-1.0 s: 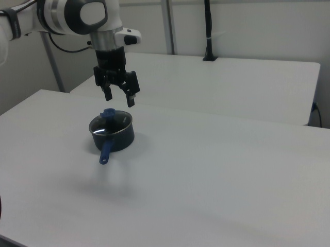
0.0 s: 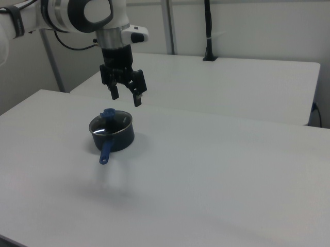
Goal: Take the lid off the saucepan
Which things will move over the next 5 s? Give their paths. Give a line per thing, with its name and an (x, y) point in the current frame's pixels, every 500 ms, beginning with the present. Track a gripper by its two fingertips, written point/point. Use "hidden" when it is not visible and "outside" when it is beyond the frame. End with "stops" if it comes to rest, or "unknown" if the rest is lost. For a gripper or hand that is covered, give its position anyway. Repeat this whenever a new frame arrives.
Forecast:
glass lid with blue knob: (110, 122) (110, 122) (110, 122) (110, 122) (110, 122) (110, 122) (109, 122) (118, 113) (134, 112) (179, 141) (162, 173)
gripper: (138, 105)/(117, 99) (132, 101)/(113, 94) (119, 105)/(104, 98) (118, 110)/(103, 104) (112, 115)/(96, 110) (114, 116)/(98, 111) (113, 117)/(102, 114) (113, 112)/(103, 109) (137, 104)/(126, 101) (184, 136)/(171, 132) (169, 168)/(155, 164)

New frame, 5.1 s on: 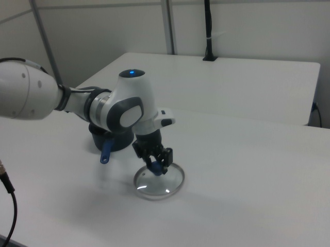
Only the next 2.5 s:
gripper: (166, 172)/(152, 167) (162, 176)/(148, 172) (166, 173)/(145, 166) (157, 135)/(137, 127) (119, 110)/(98, 104) (114, 105)/(92, 100)

